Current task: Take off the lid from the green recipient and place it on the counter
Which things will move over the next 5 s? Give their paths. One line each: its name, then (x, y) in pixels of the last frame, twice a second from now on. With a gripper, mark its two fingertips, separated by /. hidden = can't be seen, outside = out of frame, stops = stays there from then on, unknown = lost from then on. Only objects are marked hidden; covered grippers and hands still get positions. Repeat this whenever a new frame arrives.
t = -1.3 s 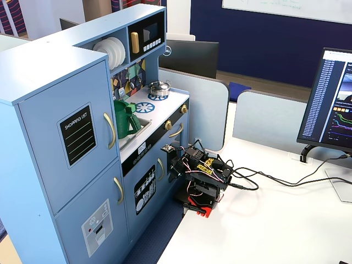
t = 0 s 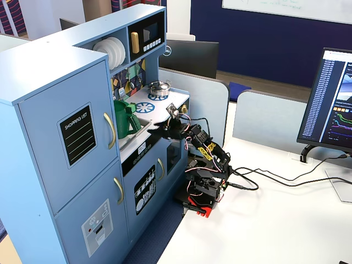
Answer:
green lid: (120, 107) (120, 107) (120, 107) (120, 107) (120, 107) (122, 101) (144, 91) (150, 100) (150, 109) stops
black gripper: (147, 130)/(153, 124) (138, 123)/(145, 115) (128, 116)/(136, 106) (126, 113)/(133, 105) (124, 111)/(129, 105) (125, 104)/(129, 100) (148, 94)/(152, 92) (154, 102)/(158, 100) (154, 110)/(159, 108) (152, 109)/(160, 106) (156, 119)/(165, 116)

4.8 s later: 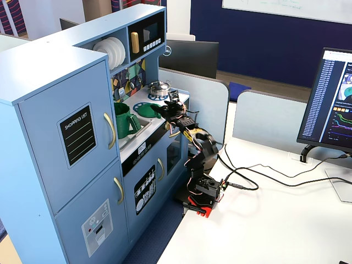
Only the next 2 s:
black gripper: (151, 107)/(162, 102) (164, 137)/(169, 136) (159, 180)/(161, 178) (167, 183)/(169, 181) (169, 182)/(171, 180)

